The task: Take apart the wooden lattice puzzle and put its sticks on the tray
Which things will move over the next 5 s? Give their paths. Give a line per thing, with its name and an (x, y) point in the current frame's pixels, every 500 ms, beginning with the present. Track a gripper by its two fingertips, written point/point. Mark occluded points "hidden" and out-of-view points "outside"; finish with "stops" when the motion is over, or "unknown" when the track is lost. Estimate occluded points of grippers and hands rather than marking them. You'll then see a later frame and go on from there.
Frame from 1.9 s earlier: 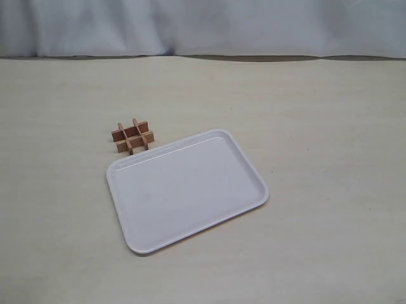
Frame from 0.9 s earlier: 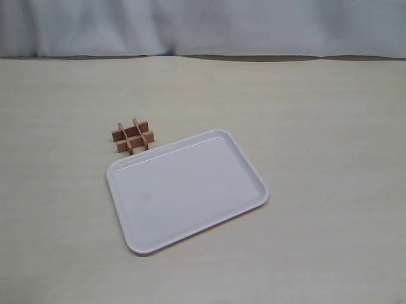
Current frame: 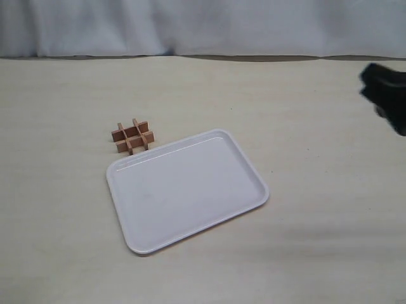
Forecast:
robot's right gripper: (365, 72)/(368, 73) (274, 121)/(276, 120) (319, 106)/(321, 104) (212, 137)/(214, 136) (171, 133)/(193, 123) (151, 134)/(171, 123) (138, 140)/(158, 131) (136, 143)/(156, 134) (137, 147)/(156, 138) (135, 148)/(154, 140) (142, 145)/(146, 144)

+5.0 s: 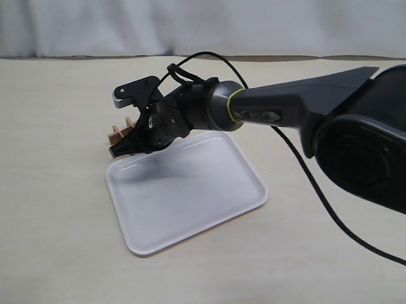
notched wooden stick: (136, 132) (142, 121) (190, 132) (220, 146) (224, 160) (227, 168) stops
robot's right gripper: (142, 145)/(146, 144) (145, 125)/(149, 123) (191, 142)/(195, 140) (253, 171)/(256, 169) (230, 177)/(242, 170) (218, 143)/(242, 132) (138, 148)/(157, 135) (115, 156)/(131, 146) (116, 147)/(131, 137) (115, 151)/(129, 141) (121, 147)/(135, 138)

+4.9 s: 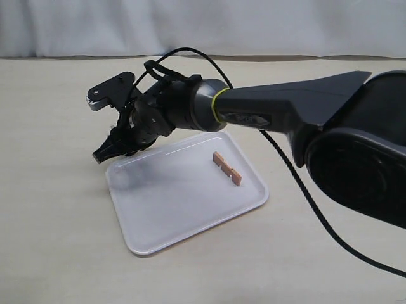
notched wooden stick: (122, 140) (118, 130) (114, 111) (157, 112) (194, 148) (202, 164) (206, 166) stops
robot's right gripper: (120, 147)/(135, 138) (126, 149)/(130, 146) (119, 124)/(122, 122) (163, 91)/(167, 88) (210, 162)/(213, 159) (205, 174)/(208, 172) (204, 178)/(214, 173) (182, 145)/(211, 132) (148, 174)/(187, 150) (114, 145)/(163, 113) (105, 139)/(148, 110)

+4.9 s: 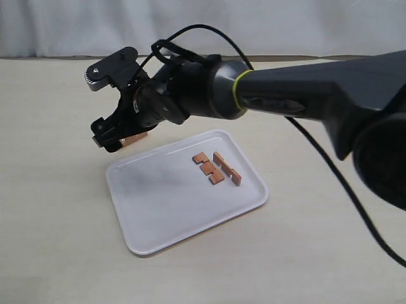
notched wooden stick: (130, 139) hidden hidden hidden hidden hidden hidden (182, 197) stops
robot's right gripper: (105, 138)/(149, 108) (112, 143)/(153, 116) (120, 144)/(163, 123) (125, 139)/(159, 126) (143, 125)/(178, 105) (164, 198)/(194, 167) (155, 195)/(189, 164) (147, 191)/(189, 154) (97, 138)/(147, 108) (73, 128)/(123, 106) (89, 130)/(130, 120)

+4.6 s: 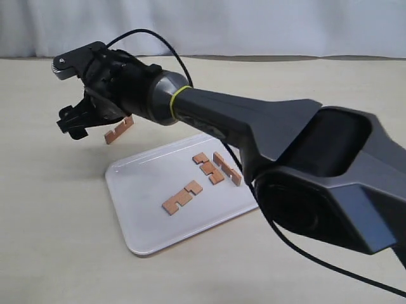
notched wooden stick: (119, 129) hidden hidden hidden (133, 124) (152, 138) (162, 157) (164, 174) stops
robot's right gripper: (80, 125)/(129, 103) (91, 128)/(128, 120) (99, 126)/(128, 122) (119, 130)/(123, 130) (119, 116)/(122, 114) (157, 151)/(160, 149) (160, 163)/(164, 161) (158, 180)/(182, 163) (160, 132)/(187, 112) (219, 162)/(221, 160) (378, 110)/(382, 109)

